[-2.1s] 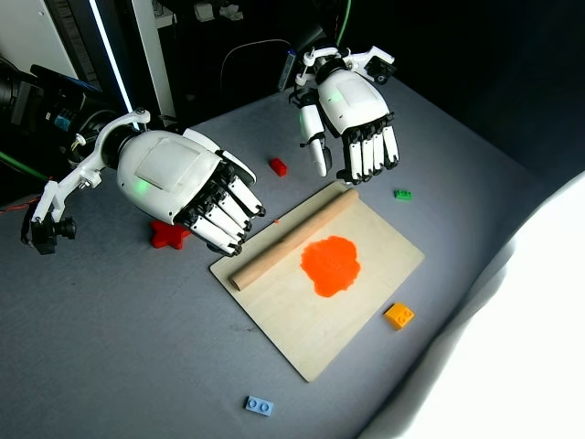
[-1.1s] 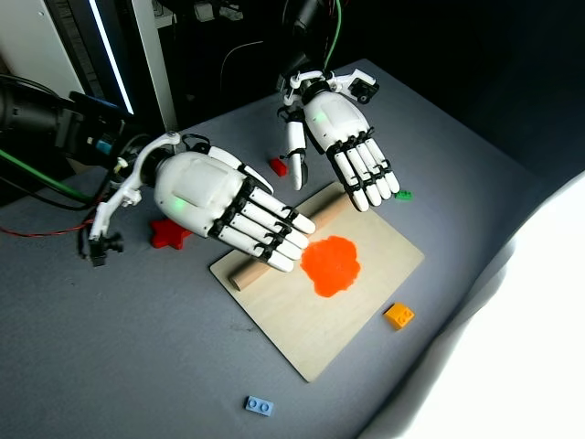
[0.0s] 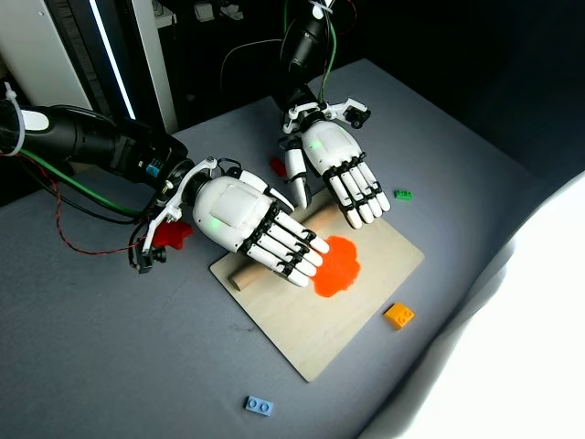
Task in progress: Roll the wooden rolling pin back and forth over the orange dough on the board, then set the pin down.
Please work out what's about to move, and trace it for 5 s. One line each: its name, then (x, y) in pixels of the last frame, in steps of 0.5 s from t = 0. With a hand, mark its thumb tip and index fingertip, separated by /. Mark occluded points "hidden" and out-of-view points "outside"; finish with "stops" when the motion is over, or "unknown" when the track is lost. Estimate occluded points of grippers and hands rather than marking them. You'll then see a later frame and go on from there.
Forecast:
wooden rolling pin: (294, 240) (294, 240) (294, 240) (295, 240) (297, 241) (299, 244) (302, 246) (305, 250) (308, 254) (312, 259) (315, 264)
left robot hand: (293, 210)/(327, 249) (293, 215)/(326, 254) (292, 220)/(324, 259) (292, 225)/(324, 264) (292, 230)/(324, 270) (292, 234)/(325, 274) (293, 239)/(325, 280) (295, 247)/(326, 288) (298, 252)/(329, 295) (301, 257)/(332, 300) (303, 261)/(335, 305)
right robot hand: (304, 208)/(357, 227) (306, 211)/(358, 230) (307, 214)/(359, 233) (308, 217)/(360, 236) (308, 218)/(361, 238) (310, 221)/(364, 241) (313, 225)/(368, 245) (316, 230)/(370, 249) (320, 233)/(374, 254) (324, 239)/(379, 260) (329, 243)/(385, 265)

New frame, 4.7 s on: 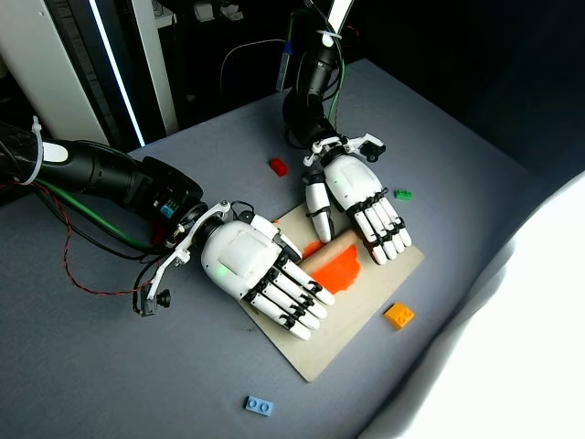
wooden rolling pin: (314, 262) (317, 266) (320, 270) (324, 274) (328, 279) (332, 284) (335, 290) (337, 293) stops
left robot hand: (302, 259)/(333, 302) (304, 263)/(336, 307) (307, 267)/(339, 313) (310, 274)/(343, 323) (311, 279)/(344, 327) (315, 285)/(348, 336) (319, 289)/(352, 340) (320, 291)/(354, 343) (322, 293)/(353, 345) (323, 291)/(353, 342) (325, 286)/(353, 336)
right robot hand: (326, 241)/(382, 263) (330, 244)/(386, 267) (335, 247)/(390, 270) (337, 252)/(394, 274) (341, 257)/(398, 280) (343, 261)/(399, 284) (344, 263)/(400, 288) (346, 267)/(402, 292) (348, 269)/(403, 295) stops

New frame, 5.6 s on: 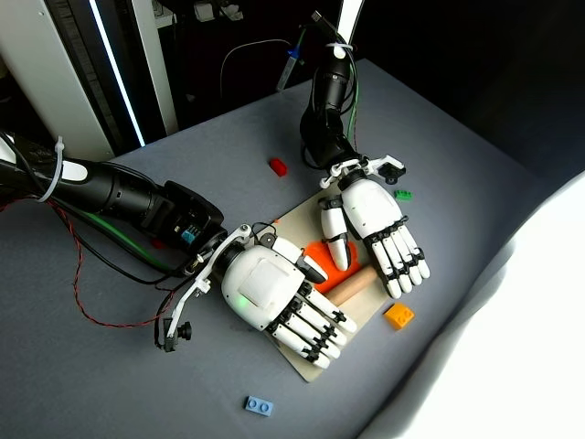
wooden rolling pin: (339, 294) (337, 293) (335, 291) (332, 288) (329, 286) (326, 282) (322, 279) (318, 276) (315, 272) (312, 269) (308, 264)
left robot hand: (326, 279)/(355, 329) (325, 278)/(353, 328) (322, 275)/(348, 324) (318, 271)/(344, 320) (314, 268)/(339, 316) (310, 267)/(334, 315) (305, 266)/(328, 314) (300, 265)/(324, 311) (296, 262)/(319, 309) (293, 259)/(316, 306) (290, 257)/(312, 304)
right robot hand: (344, 269)/(397, 297) (339, 266)/(393, 294) (338, 262)/(391, 289) (337, 256)/(389, 284) (335, 252)/(387, 280) (332, 248)/(384, 277) (328, 244)/(379, 272) (326, 239)/(375, 268) (324, 233)/(373, 263) (322, 229)/(370, 259) (317, 224)/(363, 253)

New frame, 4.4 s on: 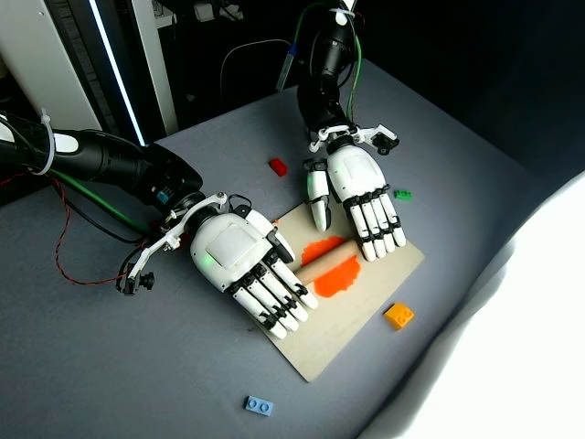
wooden rolling pin: (313, 270) (309, 265) (303, 259) (300, 255) (296, 251) (292, 246) stops
left robot hand: (293, 260)/(316, 306) (292, 258)/(314, 305) (285, 253)/(305, 300) (282, 250)/(303, 295) (279, 247)/(299, 293) (276, 244)/(296, 289) (275, 242)/(295, 286) (276, 243)/(296, 286) (281, 239)/(303, 283) (288, 238)/(313, 283) (293, 253)/(309, 300)
right robot hand: (323, 230)/(371, 260) (318, 225)/(365, 254) (312, 218)/(358, 246) (308, 213)/(354, 242) (305, 209)/(349, 239) (302, 206)/(345, 237) (298, 205)/(340, 236) (296, 204)/(337, 236) (298, 206)/(341, 239) (309, 209)/(355, 244) (318, 204)/(363, 234)

